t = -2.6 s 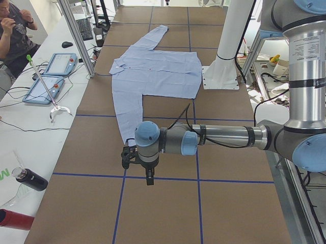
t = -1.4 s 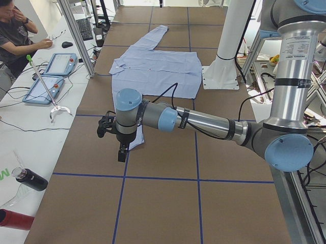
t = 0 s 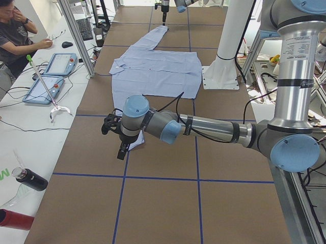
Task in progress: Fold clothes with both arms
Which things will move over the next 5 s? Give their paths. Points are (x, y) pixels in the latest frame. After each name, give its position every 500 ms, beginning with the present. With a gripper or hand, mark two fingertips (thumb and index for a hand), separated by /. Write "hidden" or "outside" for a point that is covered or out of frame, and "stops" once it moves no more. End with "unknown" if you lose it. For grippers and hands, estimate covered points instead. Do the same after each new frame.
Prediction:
robot's right gripper: (164, 26)/(165, 23) (166, 29)/(166, 26) (166, 29)/(167, 26) (167, 29)/(167, 28) (166, 29)/(167, 28) (166, 26)/(166, 26) (163, 25)/(163, 25) (154, 30)/(154, 30) (146, 36)/(146, 36) (144, 46)/(144, 46) (145, 59)/(144, 58)

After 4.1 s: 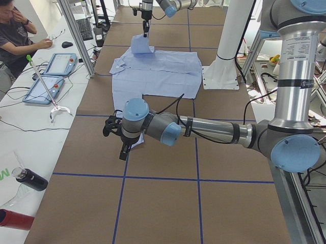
human hand on the right: (14, 16)/(12, 11) (14, 16)/(12, 11) (14, 16)/(12, 11) (14, 16)/(12, 11) (14, 16)/(12, 11) (14, 16)/(12, 11) (14, 16)/(12, 11) (14, 15)/(12, 10) (14, 16)/(11, 12) (13, 18)/(10, 15) (13, 20)/(10, 18)
robot's left gripper: (124, 157)/(131, 140) (124, 157)/(131, 141) (124, 158)/(131, 141) (124, 158)/(131, 141) (124, 159)/(131, 142) (125, 157)/(130, 140) (131, 144)/(132, 129) (140, 141)/(137, 128) (138, 146)/(135, 134) (139, 148)/(136, 138) (139, 147)/(137, 141)
robot's right gripper: (145, 38)/(145, 37) (145, 49)/(145, 49) (144, 62)/(144, 62) (144, 72)/(143, 71) (147, 79)/(144, 74) (147, 77)/(142, 69) (146, 59)/(144, 52) (147, 42)/(146, 35) (147, 36)/(146, 30) stops

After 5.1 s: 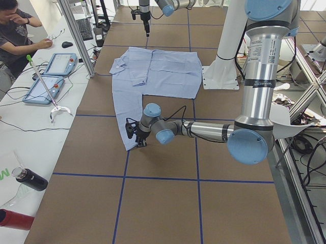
light blue long-sleeved shirt: (150, 81) (151, 81) (151, 80) (152, 78) (153, 76) (154, 74) (156, 72) stops
human hand on the left: (49, 39)/(52, 41) (49, 39)/(52, 41) (49, 39)/(52, 41) (39, 34)/(42, 36) (28, 30)/(32, 31) (18, 24)/(21, 25) (7, 17)/(10, 17) (6, 32)/(8, 32) (10, 56)/(12, 59) (14, 63)/(15, 66) (16, 64)/(18, 66)
human hand on the right: (13, 20)/(10, 18) (14, 16)/(11, 12) (14, 12)/(12, 7) (22, 17)/(19, 13) (29, 21)/(26, 19) (26, 19)/(23, 16) (15, 12)/(12, 8) (22, 19)/(21, 17) (37, 32)/(39, 35) (42, 36)/(45, 39) (43, 38)/(46, 40)
robot's left gripper: (138, 147)/(137, 141) (138, 144)/(137, 143) (136, 131)/(136, 131) (131, 105)/(131, 105) (128, 79)/(128, 78) (133, 58)/(133, 58) (132, 45)/(132, 45) (138, 40)/(138, 40) (142, 43)/(142, 43) (153, 49)/(153, 49) (164, 46)/(164, 44)
robot's right gripper: (148, 37)/(146, 31) (148, 37)/(146, 31) (148, 36)/(146, 30) (150, 33)/(149, 28) (153, 30)/(152, 24) (154, 26)/(153, 20) stops

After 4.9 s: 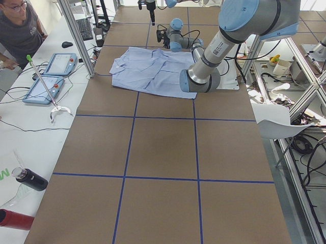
human hand on the left: (16, 64)/(18, 66) (15, 64)/(17, 66) (27, 56)/(29, 58) (32, 52)/(35, 54) (32, 54)/(34, 56) (31, 55)/(33, 57) (31, 55)/(33, 57) (31, 55)/(33, 57) (27, 47)/(30, 49) (22, 38)/(26, 40) (18, 31)/(23, 33)
human hand on the right: (43, 38)/(46, 40) (43, 38)/(46, 40) (37, 45)/(39, 47) outside outside outside outside outside outside outside (11, 29)/(15, 31)
robot's left gripper: (164, 46)/(164, 45) (165, 46)/(165, 36) (162, 52)/(161, 41) (163, 70)/(162, 59) (166, 71)/(165, 60) stops
robot's right gripper: (154, 26)/(153, 20) (154, 26)/(153, 21) (155, 29)/(154, 24) (163, 41)/(163, 36) (179, 50)/(180, 46) (190, 53)/(191, 47) (195, 54)/(195, 49) (197, 55)/(197, 51) stops

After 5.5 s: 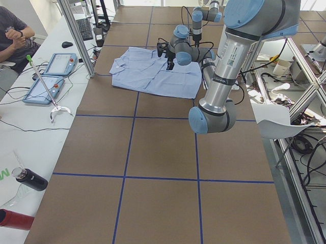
human hand on the left: (22, 37)/(25, 39) (22, 42)/(25, 45) (21, 47)/(25, 50) (22, 46)/(26, 49) (23, 46)/(27, 48) (24, 45)/(28, 47) (26, 47)/(31, 49) (29, 50)/(33, 52) (32, 53)/(36, 54) stops
human hand on the right: (10, 32)/(6, 35) (12, 40)/(9, 44) (14, 48)/(12, 53) (15, 47)/(13, 52) (17, 45)/(14, 50) (19, 44)/(15, 49) (16, 45)/(13, 51) (9, 50)/(7, 57) (2, 55)/(1, 62) (1, 56)/(0, 61) (1, 54)/(0, 58)
robot's left gripper: (167, 70)/(166, 59) (167, 72)/(166, 61) (173, 86)/(171, 76) (185, 93)/(183, 83) (192, 95)/(189, 87) (194, 99)/(191, 91) (194, 100)/(191, 94) (194, 101)/(191, 96) (193, 100)/(192, 97) (193, 98)/(192, 98) (192, 94)/(192, 93)
robot's right gripper: (197, 53)/(197, 53) (196, 52)/(196, 52) (195, 50)/(195, 50) (194, 49)/(194, 49) (193, 49)/(193, 49) (192, 48)/(192, 48) (192, 48)/(192, 48) (192, 48)/(192, 48) (191, 47)/(191, 47) (191, 47)/(191, 47) (190, 45)/(190, 45)

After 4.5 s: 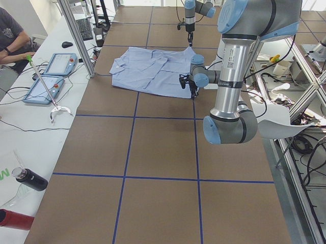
light blue long-sleeved shirt: (157, 72) (157, 70) (157, 69) (158, 69) (159, 70) (160, 71) (161, 72) (158, 72) (154, 73) (151, 73) (149, 72)
robot's left gripper: (192, 98)/(192, 97) (192, 93)/(192, 93) (194, 87)/(194, 87) (196, 87)/(196, 87) (200, 86)/(200, 86) (205, 86)/(205, 86) (204, 86)/(204, 86) (197, 84)/(196, 84) (185, 84)/(185, 84) (172, 84)/(172, 84) (161, 85)/(161, 84)
robot's right gripper: (191, 47)/(191, 47) (190, 45)/(190, 45) (188, 41)/(188, 40) (188, 38)/(188, 38) (191, 38)/(191, 38) (195, 37)/(195, 37) (192, 37)/(192, 37) (184, 38)/(184, 38) (177, 40)/(177, 40) (166, 40)/(166, 40) (156, 37)/(156, 37)

